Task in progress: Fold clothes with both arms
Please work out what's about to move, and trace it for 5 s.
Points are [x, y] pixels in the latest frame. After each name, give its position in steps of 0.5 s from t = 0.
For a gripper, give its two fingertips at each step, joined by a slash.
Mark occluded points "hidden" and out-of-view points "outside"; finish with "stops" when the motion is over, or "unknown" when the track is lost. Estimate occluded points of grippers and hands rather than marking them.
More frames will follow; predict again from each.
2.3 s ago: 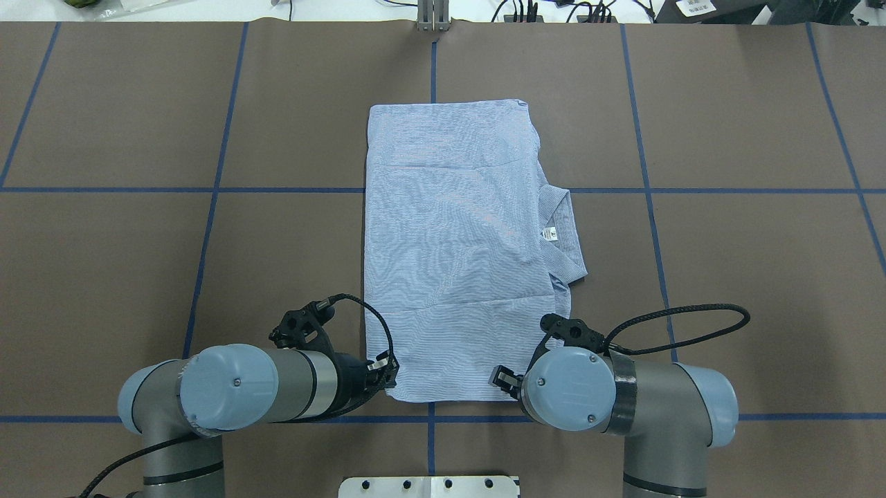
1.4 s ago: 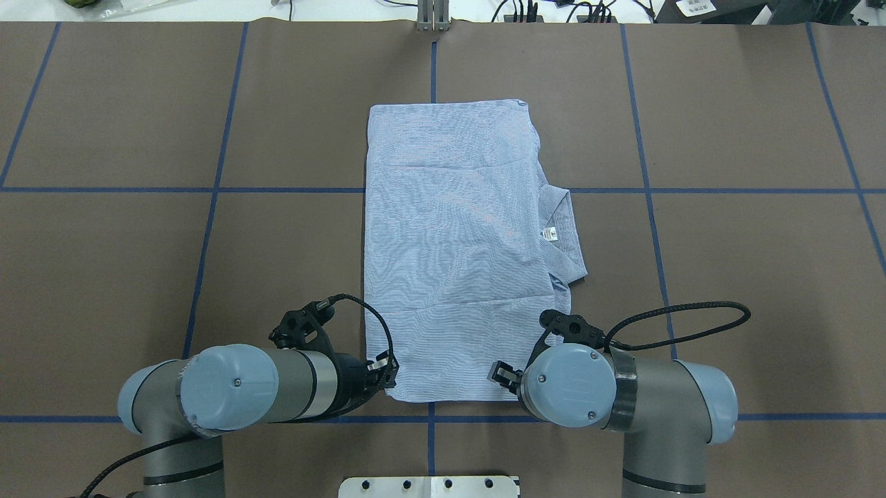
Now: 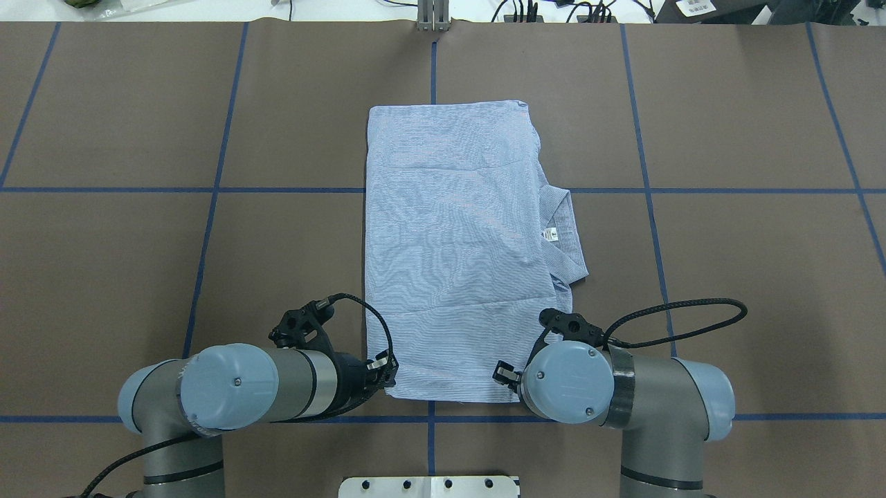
light blue striped shirt: [462, 252] [462, 252] [462, 254] [459, 270] [456, 288] [454, 318] [455, 298] [457, 273] [458, 255] [458, 241] [458, 227]
robot's left gripper: [391, 378]/[392, 378] [391, 378]/[391, 378] [392, 377]/[392, 377] [396, 379]/[396, 379] [387, 412]/[388, 412] [371, 446]/[372, 445] [366, 421]/[367, 421] [359, 328]/[360, 327] [362, 255]/[362, 254] [364, 212]/[364, 212] [363, 185]/[364, 184]
robot's right gripper: [517, 384]/[554, 401] [530, 385]/[533, 387] [525, 379]/[526, 380] [519, 387]/[520, 388] [515, 414]/[517, 415] [522, 439]/[524, 440] [528, 393]/[530, 393] [527, 318]/[529, 318] [521, 246]/[523, 247] [501, 196]/[503, 197] [509, 177]/[511, 177]

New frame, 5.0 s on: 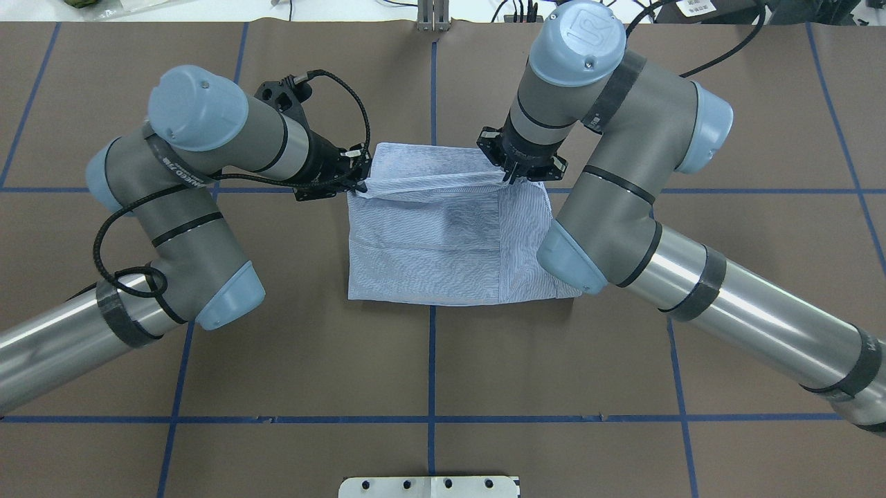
light blue striped shirt: [458, 228] [459, 213] [463, 194] [470, 177] stops
robot's left gripper: [362, 186]/[363, 186] [378, 165]/[378, 164] [384, 142]/[385, 142] [403, 123]/[403, 123] [387, 107]/[401, 98] [328, 88]/[370, 57] [230, 75]/[274, 50] [101, 75]/[151, 63] outside/[28, 102] outside outside
robot's right gripper: [509, 178]/[511, 178] [497, 162]/[498, 162] [503, 134]/[504, 134] [511, 116]/[513, 117] [508, 101]/[523, 109] [495, 65]/[545, 92] [541, 28]/[595, 51] [703, 17]/[761, 21] [849, 54]/outside outside outside

